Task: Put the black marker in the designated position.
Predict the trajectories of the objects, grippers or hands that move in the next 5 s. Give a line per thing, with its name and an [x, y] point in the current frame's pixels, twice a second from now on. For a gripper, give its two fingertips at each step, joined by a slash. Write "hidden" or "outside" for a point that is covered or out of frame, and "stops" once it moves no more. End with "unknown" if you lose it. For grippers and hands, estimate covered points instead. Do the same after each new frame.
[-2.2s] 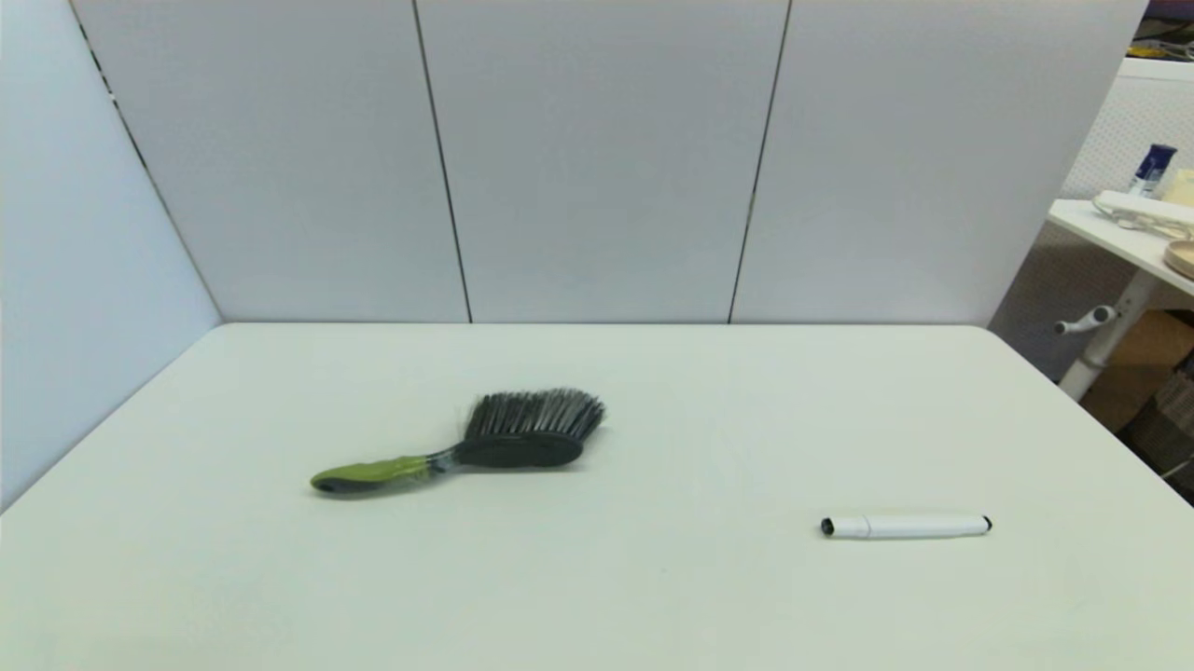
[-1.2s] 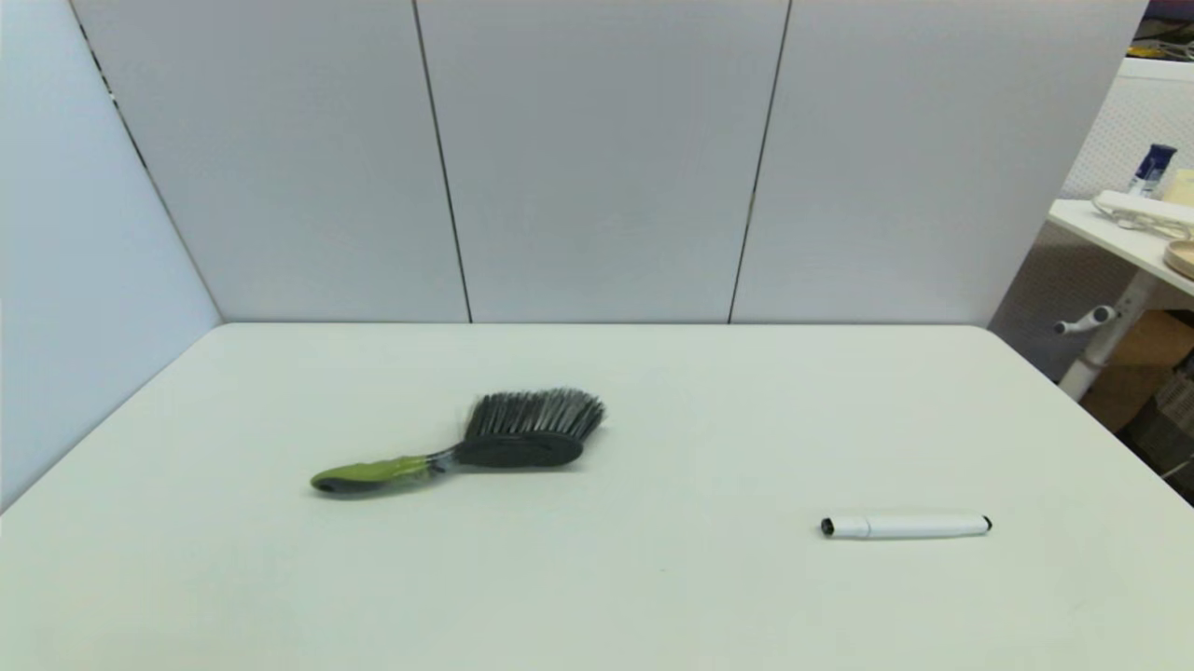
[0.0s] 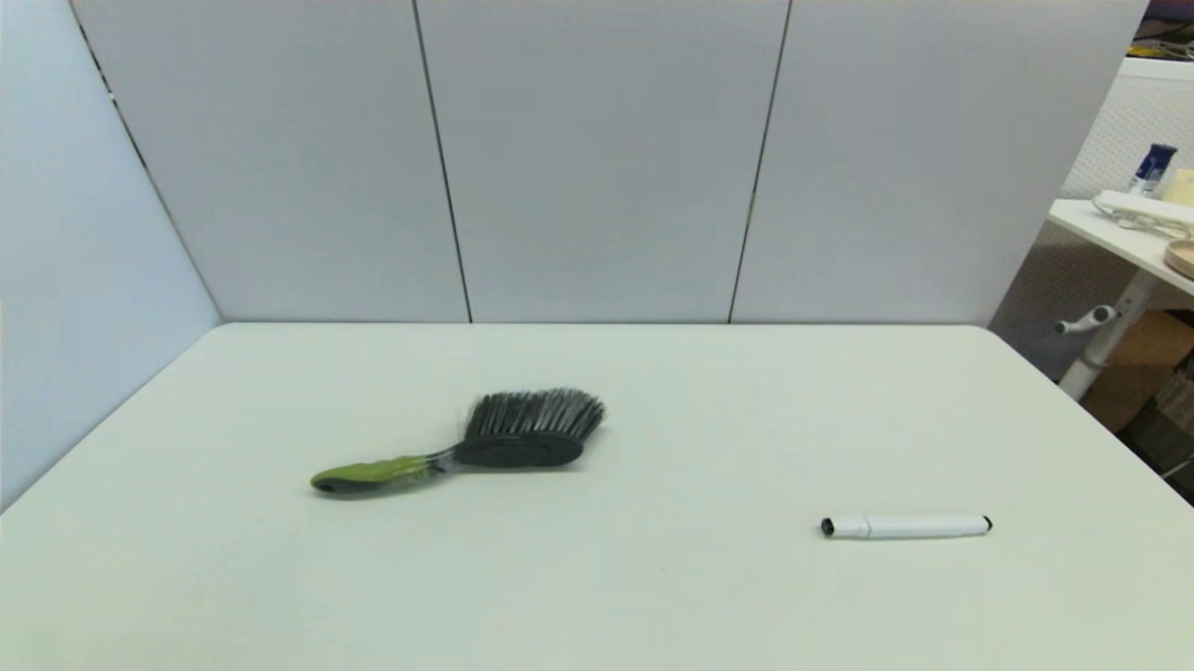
robot's right gripper: outside [977, 134]/[1073, 129] [843, 208]/[947, 252] [853, 324]/[943, 404] [882, 424]/[967, 525] [885, 449]/[957, 547] [889, 452]/[955, 552] [896, 475]/[969, 579] [897, 497]/[974, 603] [892, 491]/[965, 594] [885, 491]/[955, 592]

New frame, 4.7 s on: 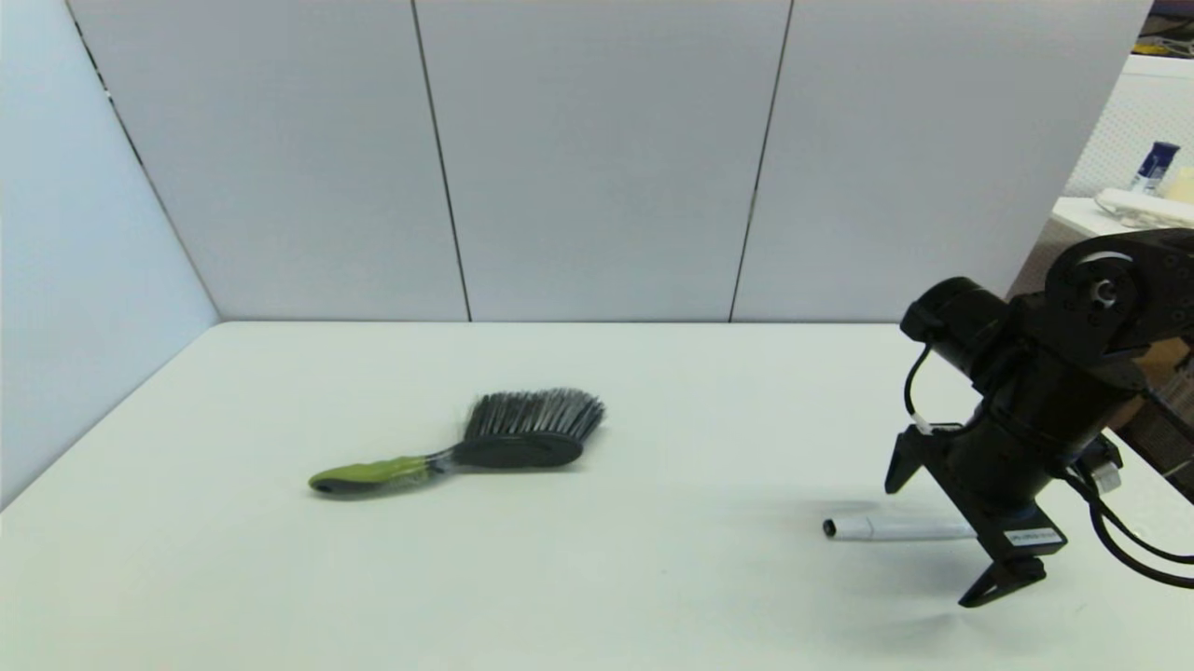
white marker with black ends: [907, 527] [907, 527] [907, 527] [907, 528] [912, 533] [884, 446] [829, 361] [699, 325] [650, 329] [601, 303] [569, 295]
robot's right gripper: [891, 491]/[963, 594] [884, 490]/[952, 591] [888, 479]/[953, 578] [899, 503]/[932, 553] [912, 523]/[918, 532] [908, 450]/[914, 459] [827, 334]/[834, 344] [695, 316]/[703, 323] [645, 318]/[652, 323] [595, 290]/[601, 296] [569, 265]/[574, 271]

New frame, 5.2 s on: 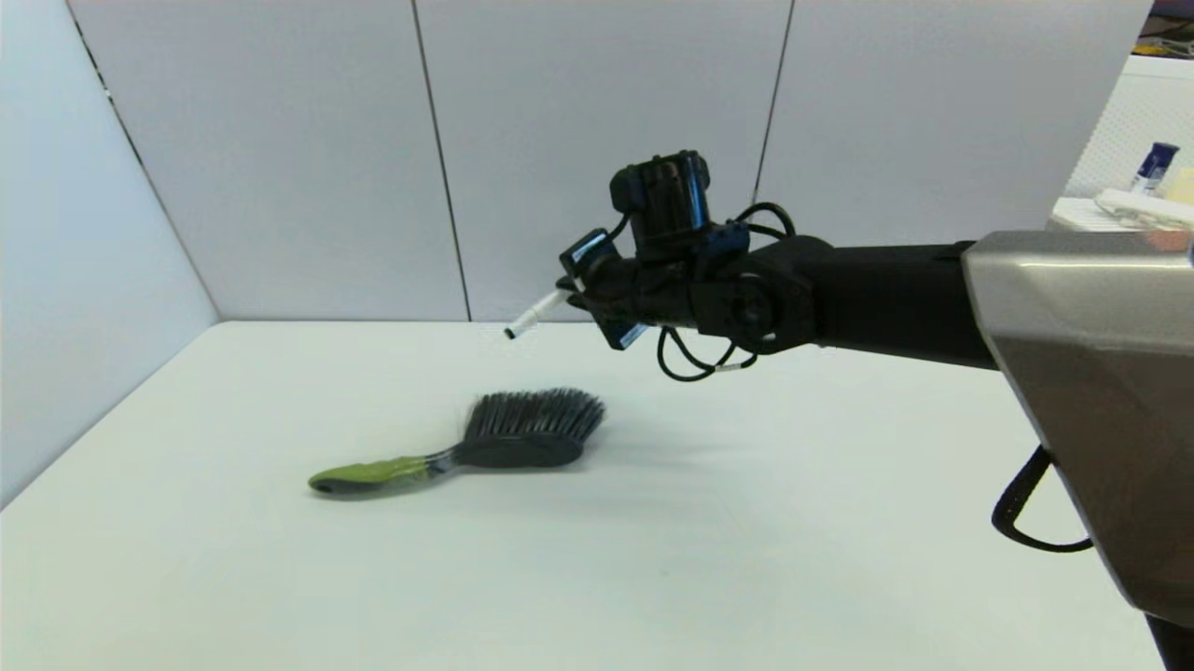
white marker with black ends: [558, 295] [531, 316] [514, 324] [506, 341] [504, 352] [506, 346] [516, 339] [524, 355] [534, 356] stops
robot's right gripper: [558, 284]/[562, 290] [534, 305]/[537, 312] [511, 307]/[515, 313] [505, 336]/[508, 341] [501, 339]/[505, 344] [501, 336]/[504, 341] [514, 325]/[519, 328] [521, 356]/[525, 352] [548, 347]/[549, 340] [550, 354]/[550, 347] [542, 362]/[542, 355]

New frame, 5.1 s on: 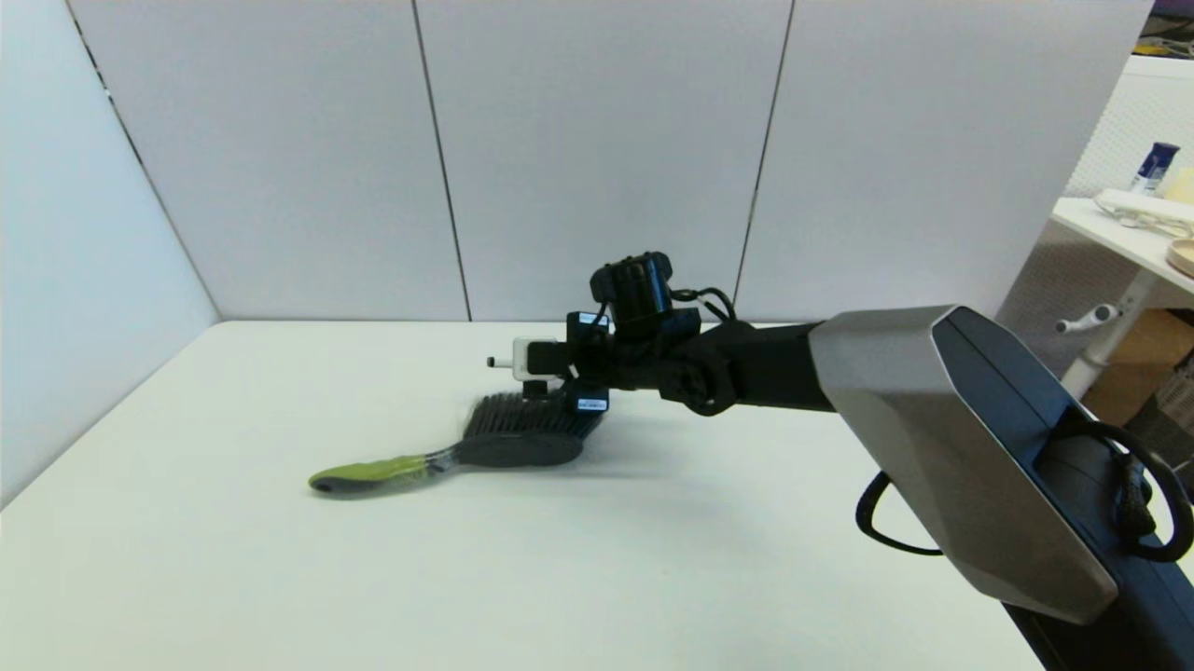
white marker with black ends: [537, 365] [530, 370] [530, 353] [530, 331] stops
robot's right gripper: [542, 362]/[542, 355] [534, 375]/[534, 358] [543, 369]/[548, 316] [635, 199]/[676, 131] outside [1081, 83]/[1191, 61] [1192, 383]/outside outside outside outside outside

